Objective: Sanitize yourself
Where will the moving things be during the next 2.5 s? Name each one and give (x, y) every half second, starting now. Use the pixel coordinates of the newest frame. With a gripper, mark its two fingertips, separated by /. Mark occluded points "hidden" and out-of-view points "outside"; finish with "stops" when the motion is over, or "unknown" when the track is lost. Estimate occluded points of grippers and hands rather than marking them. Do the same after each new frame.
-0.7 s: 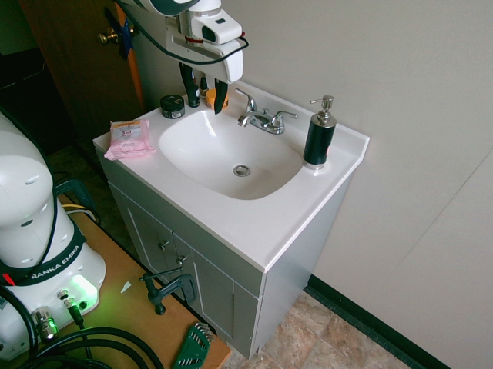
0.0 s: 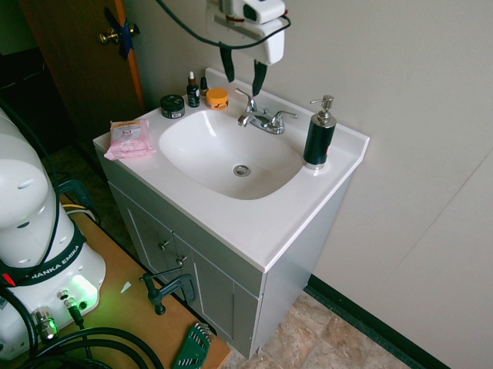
robot gripper: (231, 82)/(254, 97) (266, 82)/(282, 92) (301, 82)/(309, 87) (322, 89)/(325, 91) (323, 100)/(326, 101) (323, 104)/(325, 105)

